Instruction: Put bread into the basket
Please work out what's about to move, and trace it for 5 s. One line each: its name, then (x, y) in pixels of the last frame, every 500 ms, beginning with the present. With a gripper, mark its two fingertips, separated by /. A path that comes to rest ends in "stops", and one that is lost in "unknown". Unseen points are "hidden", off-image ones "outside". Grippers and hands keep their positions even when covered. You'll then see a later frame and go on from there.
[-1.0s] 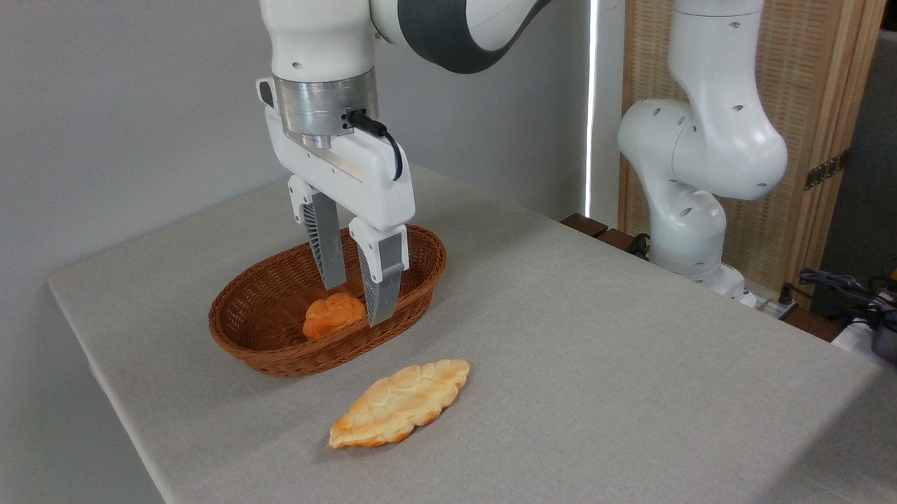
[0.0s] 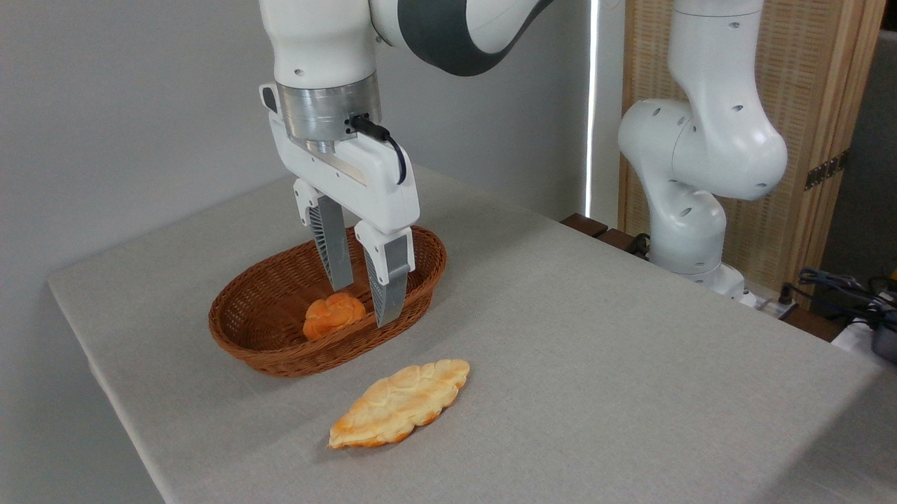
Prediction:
leaf-shaped golden bread: (399, 403) (399, 403) (399, 403) (399, 403) (400, 404) (402, 405) (405, 407) (405, 408) (402, 408) (388, 387) (365, 352)
robot gripper: (341, 290)/(385, 326) (350, 285)/(393, 321) (359, 284)/(402, 321) (369, 323)/(414, 361) (369, 358)/(413, 398) (370, 385)/(413, 425) (377, 396)/(417, 436) (377, 397)/(415, 436) (378, 400)/(409, 433) (366, 380)/(393, 408) (346, 343)/(370, 369)

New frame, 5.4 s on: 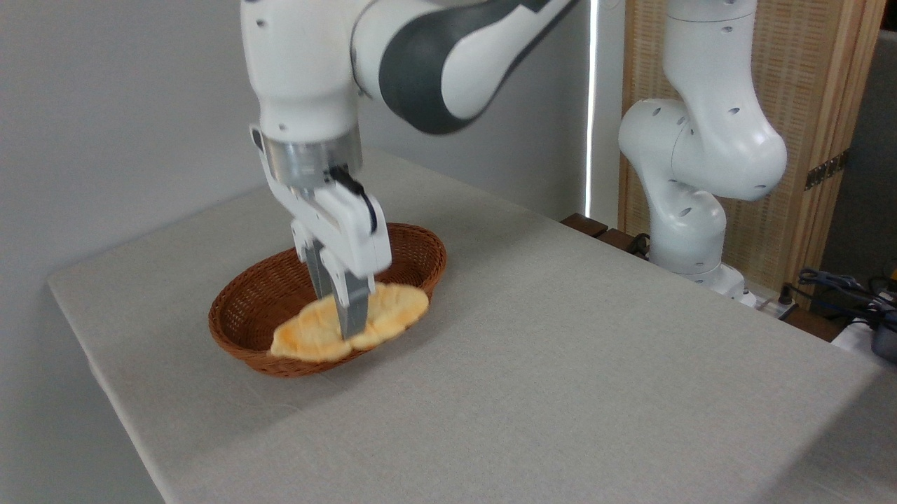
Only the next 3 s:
leaf-shaped golden bread: (348, 323) (328, 269) (330, 273) (330, 279) stops
robot gripper: (329, 314)/(352, 337) (311, 262)/(332, 284) (308, 264)/(331, 287) (280, 251)/(313, 281) (269, 263)/(315, 296) (282, 292)/(338, 326) (289, 293)/(343, 330)

